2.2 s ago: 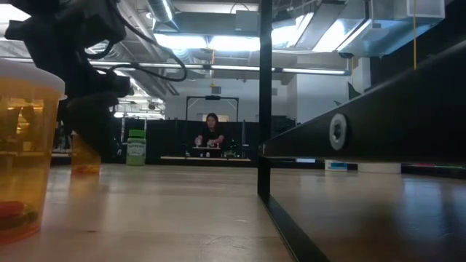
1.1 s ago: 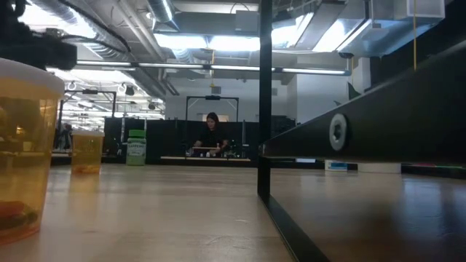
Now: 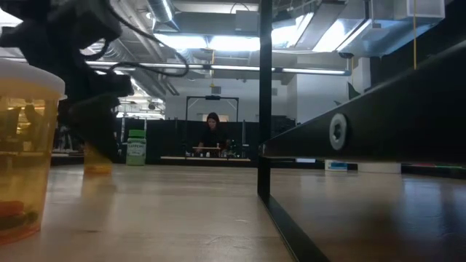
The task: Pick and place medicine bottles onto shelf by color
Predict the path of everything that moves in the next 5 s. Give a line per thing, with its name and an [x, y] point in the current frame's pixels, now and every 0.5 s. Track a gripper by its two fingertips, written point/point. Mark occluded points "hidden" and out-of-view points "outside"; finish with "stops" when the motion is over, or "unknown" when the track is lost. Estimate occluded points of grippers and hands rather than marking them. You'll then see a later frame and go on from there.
amber pill bottle with white cap: [98, 153] [103, 153] [103, 153] [103, 153] [114, 153] [120, 153] stops
robot's left gripper: [109, 158]/[117, 160] [132, 136]/[136, 137] [86, 110]/[89, 106] [73, 132]/[80, 129] [89, 142]/[97, 139] [118, 149]/[123, 148] [122, 129]/[125, 127] [128, 94]/[126, 85] [118, 50]/[110, 35] [98, 43]/[92, 27] [72, 63]/[68, 49]

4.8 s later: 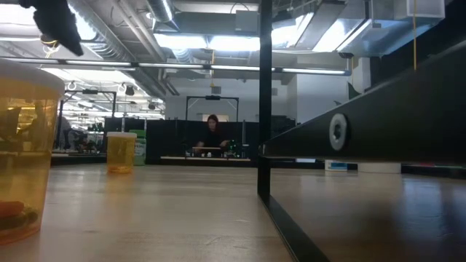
amber pill bottle with white cap: [121, 153] [121, 153] [121, 153] [121, 153] [121, 153] [147, 154] stops
robot's left gripper: [83, 52]/[79, 38] [60, 82]/[58, 71] [57, 105]/[56, 96] [74, 132]/[80, 125] [89, 151]/[103, 149] [117, 157]/[130, 154] [108, 126]/[118, 121] [111, 101]/[118, 89] [110, 100]/[112, 90] [105, 100]/[95, 92] [105, 100]/[95, 91]
robot's right gripper: outside outside [157, 19]/[161, 38] [155, 47]/[161, 61] [155, 47]/[161, 61] [156, 48]/[163, 62] [170, 61]/[174, 73] [163, 98]/[166, 103] [164, 105]/[168, 107] stops

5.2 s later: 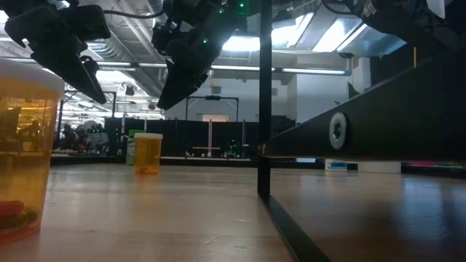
amber pill bottle with white cap: [148, 154] [148, 154] [148, 154] [148, 154] [148, 154] [148, 154] [151, 152] [164, 142] [175, 124] [194, 56] [253, 34]
robot's left gripper: [105, 100]/[95, 91] [105, 100]/[95, 91] [105, 100]/[95, 91] [105, 100]/[95, 91] [105, 100]/[95, 91] [105, 100]/[95, 91] [105, 100]/[95, 91] [105, 100]/[95, 91] [105, 100]/[95, 91] [105, 100]/[95, 91] [134, 61]/[121, 41]
robot's right gripper: [163, 104]/[168, 107] [158, 100]/[163, 104] [150, 108]/[155, 115] [148, 121]/[155, 126] [148, 122]/[154, 126] [148, 136]/[154, 139] [147, 139]/[152, 142] [151, 140]/[157, 143] [175, 107]/[178, 115] [191, 41]/[195, 54] [248, 20]/[252, 32]

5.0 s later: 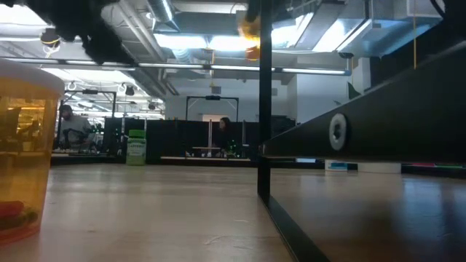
amber pill bottle with white cap: [253, 34] [282, 17] [328, 20] [376, 33] [443, 31] hidden hidden hidden hidden hidden hidden
robot's left gripper: [134, 61]/[121, 41] [141, 47]/[127, 24] [148, 13]/outside outside outside outside outside outside stops
robot's right gripper: [248, 20]/[252, 32] outside/[279, 12] outside/[317, 10] [365, 10]/[368, 27] [440, 1]/[435, 31] outside outside outside outside outside outside

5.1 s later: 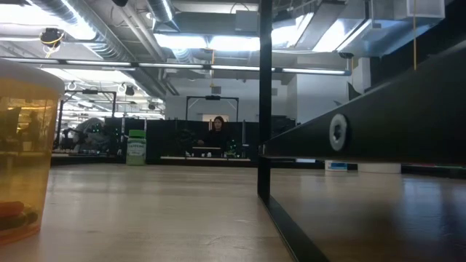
robot's left gripper: outside outside outside outside outside outside outside outside outside [74, 17]/outside [56, 32]/outside

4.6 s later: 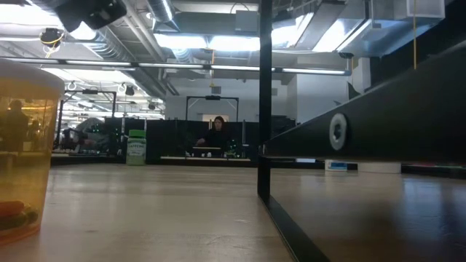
amber pill bottle with white cap: [20, 150] [20, 150] [20, 150] [20, 150] [21, 150] [23, 150] [29, 150] [36, 151] [43, 152] [49, 152] [58, 153]
robot's left gripper: [69, 20]/outside [41, 36]/outside outside [70, 32]/outside [31, 3]/outside [39, 84]/outside [78, 112]/outside [86, 114]/outside [89, 114]/outside [97, 114]/[17, 62] [96, 134]/[21, 96]

